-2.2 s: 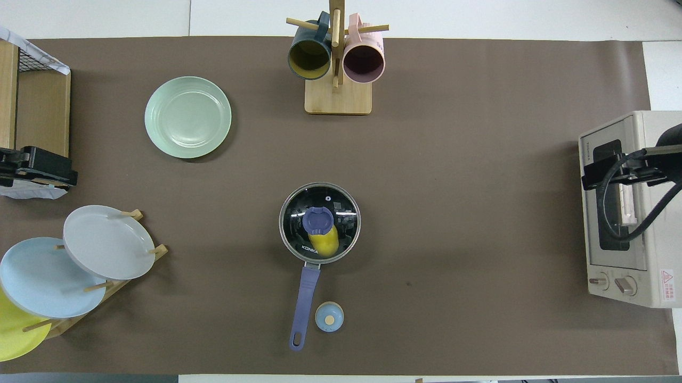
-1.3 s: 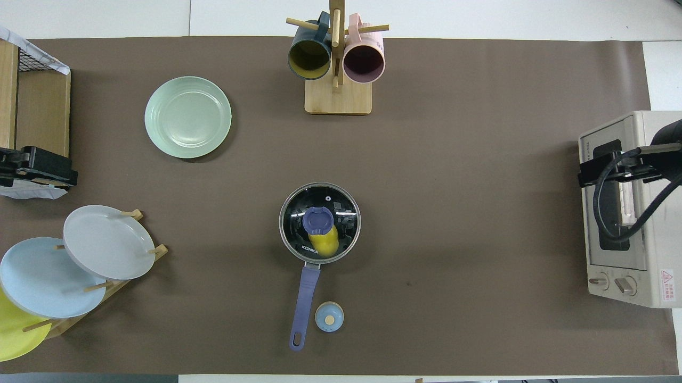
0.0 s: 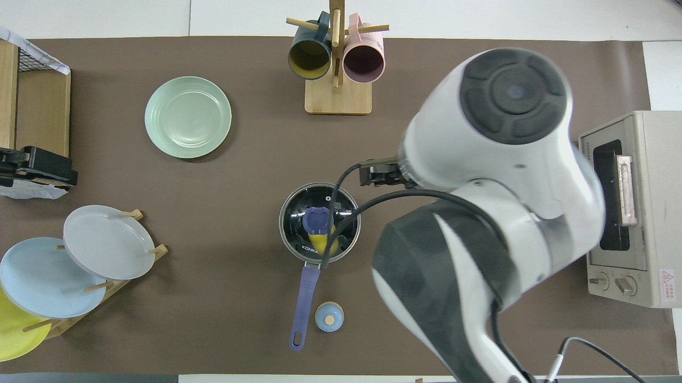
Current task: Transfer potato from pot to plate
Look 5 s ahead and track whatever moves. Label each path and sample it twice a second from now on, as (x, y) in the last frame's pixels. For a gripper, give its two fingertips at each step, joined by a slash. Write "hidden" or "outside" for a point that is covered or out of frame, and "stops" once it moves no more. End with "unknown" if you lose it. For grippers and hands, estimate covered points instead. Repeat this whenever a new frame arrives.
glass lid with blue knob: (320, 222) (320, 222) hidden hidden hidden hidden (340, 203) (436, 160) (487, 158) (496, 175) (508, 179)
robot's left gripper: (68, 177)/(8, 179) (68, 177)/(8, 179) (68, 177)/(8, 179) (68, 177)/(8, 179) (68, 177)/(8, 179) (68, 177)/(8, 179) (68, 177)/(8, 179) (70, 177)/(10, 179) (141, 169)/(83, 171) (299, 193)/(253, 196) (318, 207)/(278, 210)
robot's right gripper: (435, 175)/(381, 180) (347, 201)/(299, 202) (340, 213)/(296, 216) (345, 219)/(302, 221) (344, 220)/(303, 221) (336, 219)/(306, 220) (363, 189)/(331, 192) (459, 146)/(429, 155) (513, 146)/(486, 157) (515, 167)/(490, 177) (529, 168)/(502, 179)

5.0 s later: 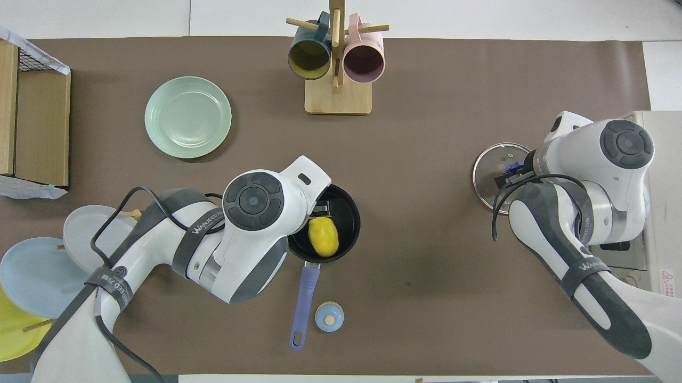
yellow potato: (323, 236) (323, 236) (323, 236) (323, 236) (322, 234) (285, 206) (189, 158) (174, 124) (179, 115) stops
robot's left gripper: (319, 208)/(279, 211) (332, 215)/(292, 220) (340, 220)/(302, 225) (343, 228)/(306, 232) (337, 229)/(311, 231) (300, 194)/(270, 200) (191, 139)/(160, 145) (178, 113)/(152, 115) (189, 108)/(165, 109) (185, 103)/(147, 105) (96, 114)/(42, 119)
robot's right gripper: (529, 168)/(502, 179) (551, 155)/(512, 170) (609, 153)/(558, 168) (639, 170)/(581, 181) (638, 169)/(579, 177) (643, 167)/(584, 174) (648, 167)/(589, 173) (648, 167)/(588, 173) (655, 167)/(596, 172) stops

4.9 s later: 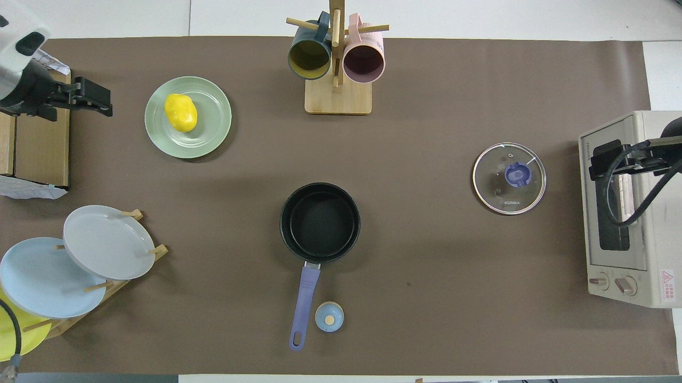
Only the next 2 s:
robot's left gripper: (106, 108)/(54, 113) (69, 170)/(8, 177) (74, 170)/(13, 176) (68, 167)/(6, 172) (68, 167)/(5, 171)

